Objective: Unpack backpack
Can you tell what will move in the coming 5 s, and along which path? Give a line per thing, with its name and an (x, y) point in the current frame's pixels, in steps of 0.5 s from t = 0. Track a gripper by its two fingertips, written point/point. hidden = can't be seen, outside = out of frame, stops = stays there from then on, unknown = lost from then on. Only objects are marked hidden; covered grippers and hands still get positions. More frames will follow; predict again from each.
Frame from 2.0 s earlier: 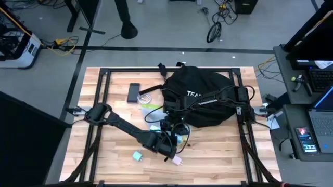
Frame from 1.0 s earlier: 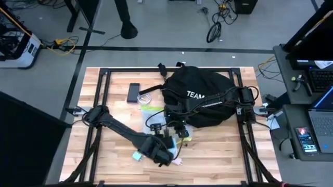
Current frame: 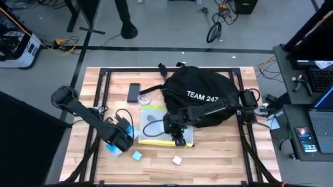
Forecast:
blue and white box: (121, 141) (122, 137) (122, 133) (123, 130) stops
left gripper: (118, 135)/(126, 140) (122, 132)/(132, 136) (127, 130)/(138, 132) (135, 130)/(147, 131) (145, 138)/(156, 139) (151, 130)/(157, 132) (154, 126)/(158, 127) (156, 124)/(158, 125) (155, 124)/(157, 125) (154, 124)/(156, 125) (155, 121)/(157, 121)
right gripper: (173, 137)/(175, 137) (174, 138)/(178, 139) (175, 140)/(180, 141) (175, 141)/(181, 142) (175, 141)/(181, 142) (176, 141)/(182, 143) (174, 139)/(178, 141) (169, 134)/(172, 135) (166, 130)/(169, 132) (165, 129)/(167, 130) (167, 133)/(169, 133)

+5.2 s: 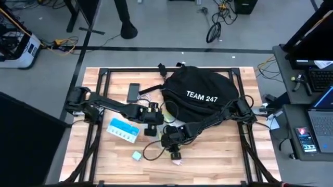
translucent pouch with yellow zipper: (168, 125) (167, 128) (169, 128) (168, 129) (167, 130) (166, 130) (166, 130) (166, 130) (167, 131) (165, 134) (164, 136)
left gripper: (155, 119)/(157, 119) (157, 121)/(159, 121) (159, 120)/(161, 121) (159, 122)/(161, 123) (159, 124)/(161, 125) (160, 125)/(163, 126) (162, 127)/(164, 128) (163, 128)/(165, 128) (163, 128)/(165, 129) (161, 130)/(163, 130) (160, 129)/(162, 129)
right gripper: (168, 135)/(170, 135) (173, 133)/(175, 133) (173, 135)/(177, 134) (172, 137)/(179, 136) (172, 137)/(179, 136) (172, 137)/(179, 136) (171, 137)/(178, 136) (171, 137)/(178, 137) (171, 137)/(178, 137) (170, 135)/(178, 136) (170, 132)/(178, 134)

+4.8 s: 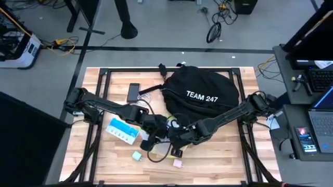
left gripper: (160, 131)/(162, 131) (161, 124)/(163, 124) (161, 122)/(163, 123) (160, 123)/(162, 124) (159, 125)/(162, 125) (160, 125)/(162, 126) (160, 126)/(162, 126) (158, 126)/(160, 127) (156, 126)/(158, 127) (154, 125)/(156, 126) (150, 123)/(153, 124)
right gripper: (170, 133)/(178, 136) (168, 129)/(176, 131) (167, 128)/(175, 130) (165, 130)/(173, 131) (163, 132)/(171, 132) (162, 132)/(170, 133) (163, 131)/(172, 132) (163, 132)/(172, 131) (163, 133)/(172, 130) (162, 133)/(171, 129) (160, 132)/(169, 128)

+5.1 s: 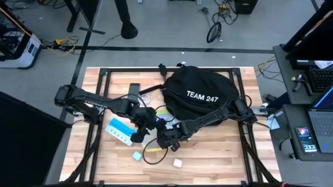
translucent pouch with yellow zipper: (165, 130) (165, 130) (165, 130) (165, 130) (165, 130) (165, 130) (165, 130) (168, 139) stops
blue tube: hidden hidden hidden (161, 124) (161, 124) (161, 124) (161, 124) (165, 133) (168, 134) (168, 134) (166, 133)
left gripper: (150, 123)/(152, 124) (148, 122)/(150, 123) (144, 117)/(146, 117) (140, 112)/(143, 113) (140, 111)/(145, 112) (146, 112)/(153, 113) (149, 115)/(154, 116) (151, 122)/(153, 122) stops
right gripper: (160, 132)/(168, 127) (159, 133)/(167, 128) (154, 121)/(161, 116) (150, 103)/(156, 97) (155, 107)/(161, 99) (160, 133)/(168, 128) (173, 144)/(183, 146) (179, 145)/(188, 149) (183, 146)/(191, 150) (184, 147)/(189, 151) (177, 140)/(180, 142)

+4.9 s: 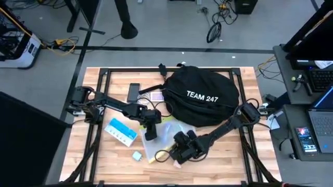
pink charger plug: (178, 163) (178, 163) (178, 163) hidden hidden hidden (178, 164) (179, 165) (182, 171) stops
right gripper: (178, 142)/(180, 143) (175, 135)/(177, 136) (172, 133)/(175, 135) (178, 141)/(184, 145) (179, 150)/(185, 154) (171, 149)/(176, 153) (166, 143)/(171, 147) (170, 145)/(175, 148) (170, 140)/(176, 143) (167, 137)/(173, 140) (164, 137)/(171, 140)

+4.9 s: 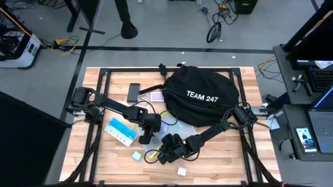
blue tube: (163, 132) (163, 132) hidden hidden (170, 138) (173, 140) (178, 146) (183, 151) hidden (202, 151) (203, 152)
right gripper: (164, 138)/(172, 141) (163, 134)/(170, 137) (162, 132)/(168, 135) (166, 136)/(171, 139) (171, 140)/(175, 143) (175, 140)/(179, 143) (181, 144)/(183, 147) (191, 149)/(189, 153) (202, 150)/(199, 155) (211, 154)/(209, 158) (218, 163)/(212, 167)

